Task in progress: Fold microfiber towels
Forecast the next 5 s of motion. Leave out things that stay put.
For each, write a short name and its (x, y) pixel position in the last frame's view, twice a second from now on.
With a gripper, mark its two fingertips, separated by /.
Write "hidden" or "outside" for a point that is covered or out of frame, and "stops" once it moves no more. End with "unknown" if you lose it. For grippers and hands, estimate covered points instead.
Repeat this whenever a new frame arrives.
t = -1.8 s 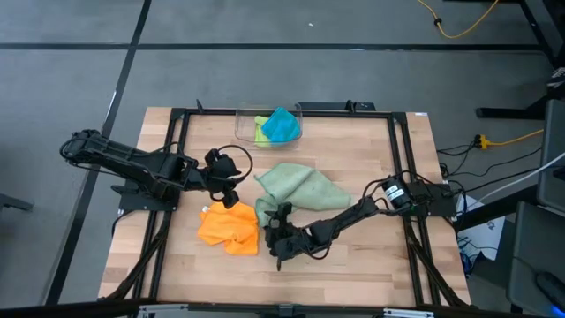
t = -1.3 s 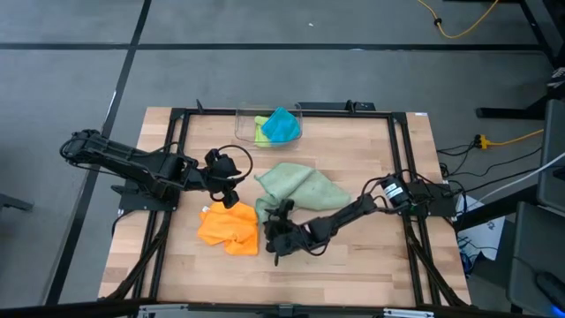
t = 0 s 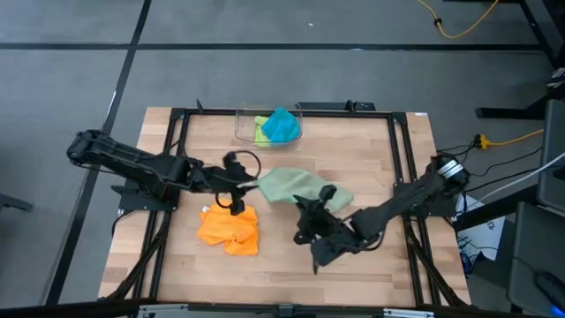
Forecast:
pale green microfiber towel: (305, 189) (305, 190) (305, 191) (305, 192) (305, 191) (305, 191) (301, 191) (297, 180) (299, 176) (300, 173) (299, 164)
robot's left gripper: (258, 180)/(259, 186) (268, 196)/(268, 202) (259, 192)/(260, 202) (262, 190)/(261, 202) (261, 190)/(261, 200) (261, 192)/(261, 192) (251, 183)/(251, 183) (246, 145)/(246, 145) (239, 141)/(239, 141) (236, 132)/(236, 132) (242, 119)/(242, 119)
robot's right gripper: (293, 198)/(293, 197) (303, 193)/(303, 193) (303, 194)/(304, 193) (304, 194)/(304, 193) (304, 194)/(304, 193) (304, 193)/(305, 193) (309, 189)/(309, 189) (330, 169)/(331, 168) (341, 184)/(341, 183) (342, 172)/(343, 171) (346, 146)/(346, 146)

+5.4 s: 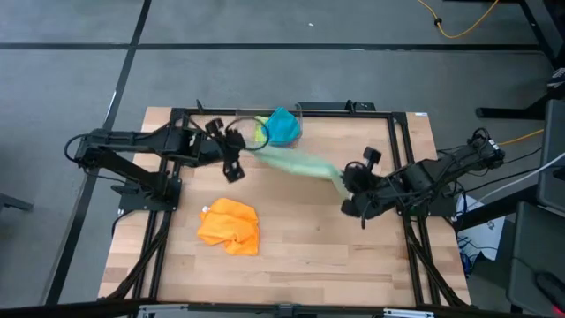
pale green microfiber towel: (299, 166) (292, 191) (293, 199) (295, 201) (297, 201) stops
robot's left gripper: (242, 147)/(242, 147) (230, 188)/(230, 188) (242, 190)/(242, 190) (250, 176)/(250, 176) (256, 171)/(256, 171) (255, 160)/(258, 166) (255, 155)/(259, 162) (257, 164)/(260, 171) (266, 188)/(268, 196) (288, 199)/(288, 207) (310, 205)/(311, 214)
robot's right gripper: (339, 174)/(340, 174) (323, 223)/(323, 222) (325, 223)/(325, 222) (333, 213)/(334, 212) (336, 207)/(336, 207) (338, 204)/(340, 201) (346, 197)/(351, 192) (346, 209)/(351, 203) (346, 210)/(351, 204) (346, 210)/(350, 204) (343, 190)/(347, 184)

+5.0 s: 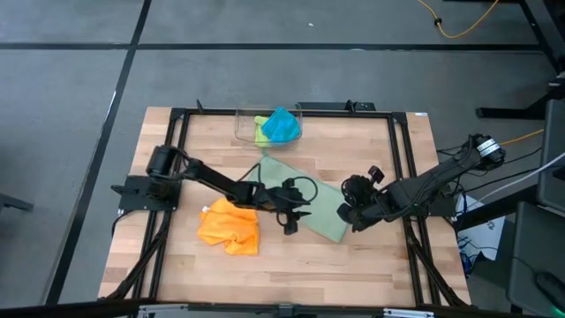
pale green microfiber towel: (299, 198) (299, 198) (299, 198) (297, 198) (285, 202) (272, 203) stops
robot's left gripper: (310, 205)/(311, 214) (314, 206)/(315, 214) (315, 209)/(316, 216) (305, 218)/(306, 225) (281, 224)/(282, 231) (268, 223)/(269, 231) (263, 229)/(262, 237) (259, 235)/(258, 244) (262, 227)/(262, 240) stops
robot's right gripper: (343, 190)/(347, 184) (340, 188)/(344, 181) (340, 189)/(345, 183) (340, 191)/(345, 184) (341, 192)/(345, 186) (341, 192)/(345, 186) (340, 202)/(342, 195) (323, 227)/(322, 215) (318, 238)/(312, 225) (316, 237)/(310, 226) (313, 231)/(310, 226)

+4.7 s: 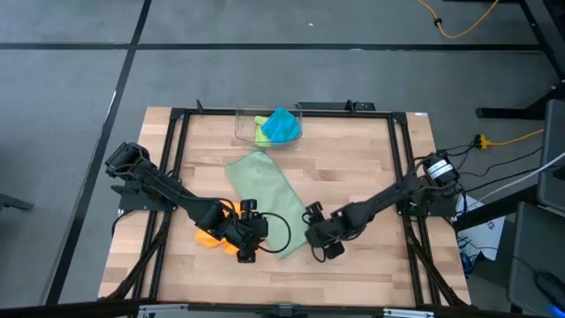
pale green microfiber towel: (272, 203) (272, 203) (272, 203) (272, 203) (271, 201) (273, 205) (277, 215) (277, 214) (276, 206) (275, 202) (275, 201)
robot's left gripper: (264, 226)/(264, 239) (267, 232)/(266, 245) (277, 245)/(273, 258) (280, 247)/(277, 257) (279, 246)/(279, 246) (283, 246)/(283, 246) (291, 265)/(291, 265) (283, 240)/(283, 240) (269, 211)/(269, 211) (260, 194)/(260, 194) (252, 185)/(253, 192)
robot's right gripper: (314, 235)/(309, 225) (312, 229)/(311, 228) (311, 229)/(311, 228) (310, 229)/(310, 228) (309, 230)/(309, 229) (308, 223)/(308, 222) (320, 247)/(320, 247) (308, 215)/(308, 214) (290, 191)/(290, 191) (282, 180)/(282, 179) (282, 178)/(282, 170)

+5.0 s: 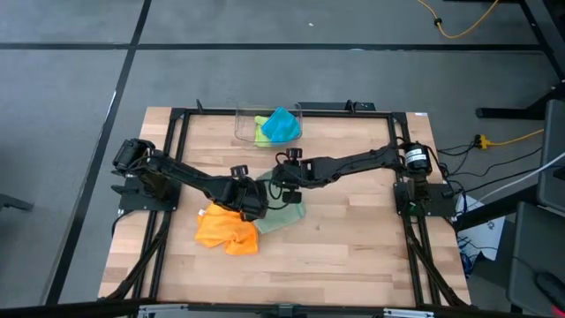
robot's left gripper: (252, 185)/(253, 192) (230, 184)/(232, 190) (206, 181)/(210, 187) (231, 172)/(234, 179) (234, 158)/(235, 165) (235, 159)/(235, 166) (246, 191)/(245, 197) (268, 229)/(267, 236) (273, 231)/(272, 238) (272, 223)/(270, 234) (268, 222)/(267, 234)
robot's right gripper: (282, 178)/(282, 170) (302, 183)/(303, 175) (299, 220)/(298, 211) (285, 232)/(282, 223) (282, 231)/(280, 214) (282, 235)/(279, 219) (289, 231)/(286, 215) (299, 226)/(297, 209) (297, 226)/(296, 210) (297, 226)/(295, 210) (295, 232)/(292, 216)

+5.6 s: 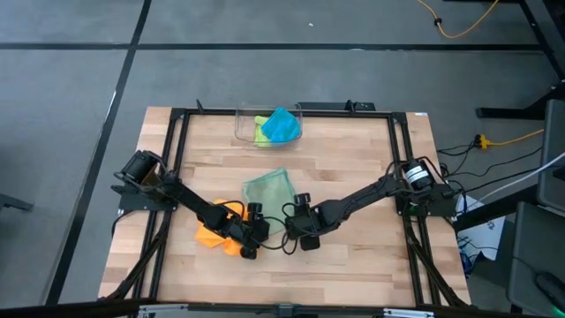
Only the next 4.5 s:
pale green microfiber towel: (272, 201) (272, 205) (271, 208) (269, 207) (265, 193) (263, 187) (264, 154) (266, 117) (270, 108) (269, 119)
robot's left gripper: (268, 227)/(266, 239) (268, 229)/(268, 236) (270, 238)/(270, 238) (264, 225)/(264, 226) (261, 212)/(261, 212) (261, 198)/(261, 198) (263, 147)/(263, 147) (261, 100)/(261, 100) (265, 90)/(265, 90) (263, 122)/(263, 122)
robot's right gripper: (297, 225)/(296, 215) (295, 219)/(295, 218) (297, 223)/(297, 223) (290, 208)/(290, 208) (283, 190)/(283, 190) (283, 181)/(283, 180) (280, 139)/(280, 139) (286, 94)/(287, 93) (288, 86)/(288, 86) (287, 118)/(287, 117)

